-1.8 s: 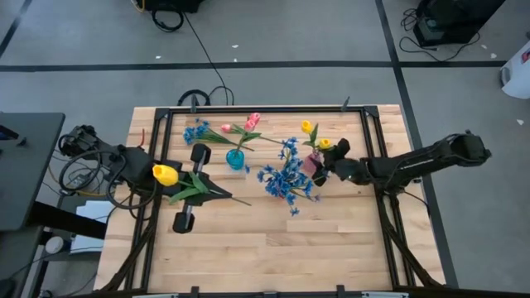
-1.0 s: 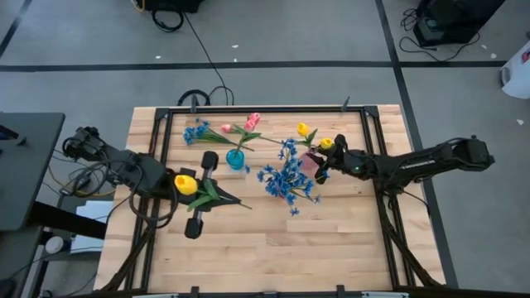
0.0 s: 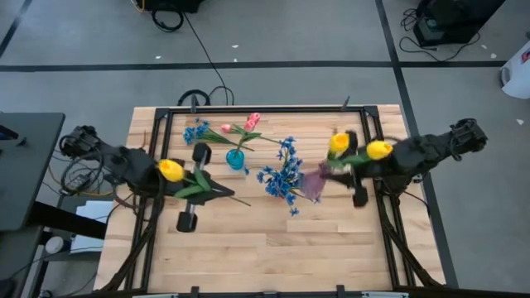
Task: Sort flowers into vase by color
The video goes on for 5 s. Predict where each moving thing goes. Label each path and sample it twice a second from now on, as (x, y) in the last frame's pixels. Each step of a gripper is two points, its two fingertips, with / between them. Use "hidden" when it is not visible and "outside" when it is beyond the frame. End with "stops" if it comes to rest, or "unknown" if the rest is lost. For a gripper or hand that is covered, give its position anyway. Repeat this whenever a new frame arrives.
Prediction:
yellow tulip: (197, 184) (212, 219) (231, 236) (253, 241) (274, 246) (270, 255) (268, 266) (272, 267) (279, 265) (285, 263) (290, 258)
yellow tulip: (333, 156) (305, 215) (293, 240) (292, 242) (290, 244) (286, 236) (283, 226) stops
yellow tulip: (358, 158) (332, 211) (318, 237) (314, 243) (309, 250) (306, 243) (304, 234) stops
pink glass vase: (312, 184) (306, 231) (302, 249) (300, 249) (297, 248) (292, 244) stops
robot's left gripper: (235, 193)/(235, 194) (245, 220)/(245, 221) (274, 255)/(274, 256) (288, 251)/(288, 252) (288, 245)/(288, 245) (288, 262)/(288, 262) (294, 263)/(294, 264) (299, 255)/(299, 255) (302, 246)/(302, 246) (309, 246)/(309, 247) (310, 247)/(310, 247)
robot's right gripper: (320, 175)/(319, 166) (304, 232)/(302, 223) (299, 251)/(298, 243) (293, 248)/(293, 240) (294, 248)/(294, 241) (289, 241)/(290, 234) (287, 238)/(288, 230) (288, 240)/(288, 233) stops

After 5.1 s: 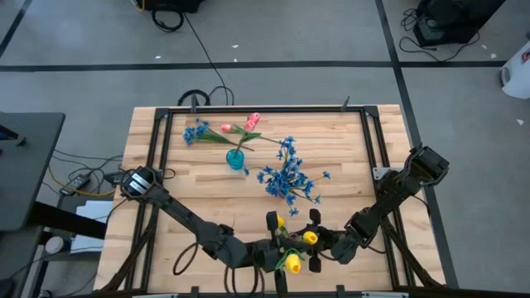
yellow tulip: (291, 257) (299, 250) (295, 243) (296, 242) (294, 243) (291, 243) (290, 244) (302, 222) (314, 187) (312, 158) (310, 130)
yellow tulip: (284, 229) (292, 228) (293, 228) (293, 222) (293, 223) (287, 220) (296, 218) (311, 200) (326, 171) (324, 144) (322, 118)
yellow tulip: (304, 238) (306, 236) (308, 235) (309, 233) (309, 231) (309, 225) (315, 223) (330, 207) (345, 182) (340, 157) (336, 132)
pink glass vase: (290, 243) (291, 243) (291, 243) (291, 243) (291, 243) (290, 243) (297, 243) (312, 229) (326, 205) (323, 180) (320, 155)
robot's left gripper: (311, 246)/(311, 247) (315, 244)/(315, 244) (312, 241)/(312, 241) (312, 243)/(312, 243) (307, 238)/(308, 252) (294, 238)/(295, 254) (281, 241)/(283, 257) (279, 245)/(280, 257) (281, 221)/(281, 232) (263, 199)/(263, 210) (256, 172)/(256, 183)
robot's right gripper: (289, 243)/(289, 235) (289, 244)/(290, 236) (290, 244)/(290, 237) (290, 244)/(290, 237) (289, 244)/(289, 236) (289, 243)/(289, 235) (293, 244)/(294, 236) (316, 237)/(316, 228) (327, 195)/(330, 189) (330, 161)/(335, 156) (319, 147)/(324, 143)

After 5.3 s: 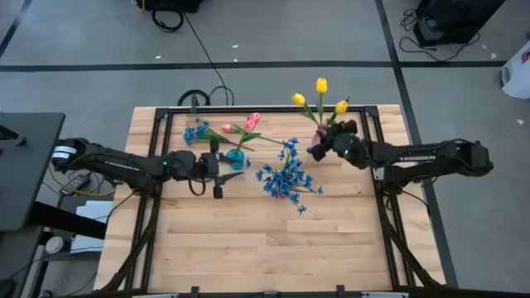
yellow tulip: (334, 117) (337, 108) (325, 108) stops
pink glass vase: (319, 140) (316, 129) (309, 133) stops
vase of blue flowers: (286, 179) (286, 180) (286, 180) (286, 180) (286, 180) (286, 180) (284, 180) (284, 179) (279, 181) (270, 186) (265, 190)
robot's left gripper: (244, 163)/(245, 173) (232, 145)/(234, 155) (230, 135)/(233, 144) (229, 134)/(232, 143) (228, 134)/(231, 142) (222, 134)/(226, 141) (226, 143)/(228, 150) stops
robot's right gripper: (317, 131)/(322, 128) (316, 121)/(320, 116) (308, 125)/(312, 121) (308, 128)/(315, 121) (311, 143)/(319, 134) (305, 166)/(312, 158) (300, 173)/(306, 164) (289, 165)/(294, 158) (284, 158)/(289, 152) (269, 167)/(275, 161) (277, 160)/(282, 154)

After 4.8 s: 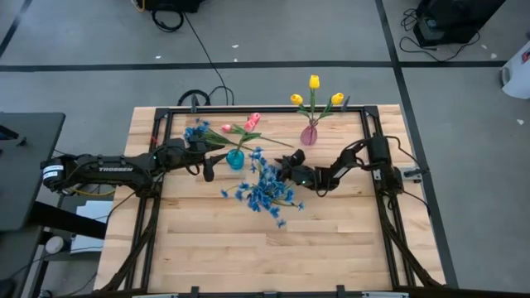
yellow tulip: (304, 111) (305, 107) (306, 104) stops
yellow tulip: (327, 109) (328, 106) (329, 102) stops
pink tulip: (252, 135) (252, 134) (252, 133) (253, 132) (253, 134) (253, 137) (253, 140) (255, 144) stops
robot's right gripper: (270, 165)/(275, 159) (277, 156)/(282, 150) (278, 142)/(284, 137) (279, 140)/(285, 136) (280, 143)/(284, 139) (280, 146)/(280, 146) (283, 153)/(283, 153) (287, 154)/(288, 154) (285, 159)/(286, 159) (285, 161)/(285, 161) (290, 158)/(290, 158)

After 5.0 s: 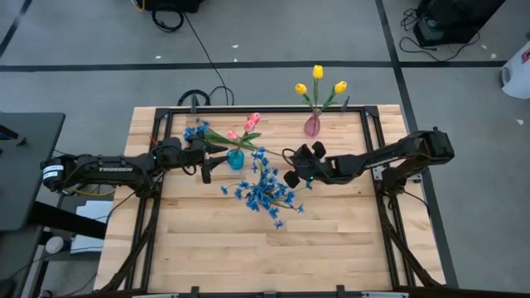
pink tulip: (257, 147) (257, 147) (257, 147) (257, 147) (257, 147) (257, 145) (261, 135) (265, 124) (261, 119) (244, 119) (227, 120)
robot's left gripper: (229, 149)/(230, 157) (229, 150)/(230, 158) (229, 151)/(230, 159) (229, 151)/(230, 159) (229, 151)/(230, 159) (229, 151)/(230, 159) (230, 152)/(230, 160) (230, 152)/(230, 161) (230, 152)/(230, 161) (233, 152)/(232, 161) (247, 129)/(247, 140)
robot's right gripper: (290, 158)/(290, 158) (296, 156)/(296, 156) (298, 158)/(298, 158) (297, 154)/(301, 149) (292, 161)/(295, 156) (294, 163)/(295, 162) (297, 163)/(297, 163) (304, 152)/(304, 152) (306, 145)/(306, 145) (305, 164)/(305, 164) (280, 150)/(280, 150)

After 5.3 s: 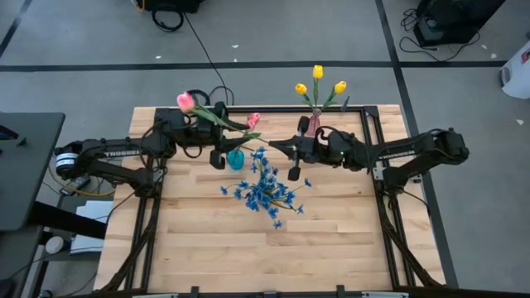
pink tulip: (217, 120) (204, 115) (191, 110) (196, 115) (205, 121) (211, 124) (229, 134) (229, 132) (224, 133) (219, 134) (214, 135)
pair of pink tulips: (248, 131) (248, 131) (248, 131) (248, 131) (248, 131) (248, 131) (246, 129) (239, 123) (238, 123) stops
robot's left gripper: (250, 128)/(249, 139) (248, 124)/(248, 125) (232, 118)/(232, 118) (220, 133)/(220, 133) (225, 135)/(225, 135) (229, 141)/(230, 141) (239, 152)/(239, 153) (239, 152)/(239, 155) (236, 150)/(237, 159) (228, 151)/(230, 159) (222, 158)/(225, 165)
robot's right gripper: (270, 143)/(270, 143) (268, 139)/(269, 136) (281, 136)/(284, 126) (280, 144)/(283, 135) (285, 144)/(288, 136) (284, 144)/(288, 136) (285, 145)/(288, 137) (285, 146)/(289, 138) stops

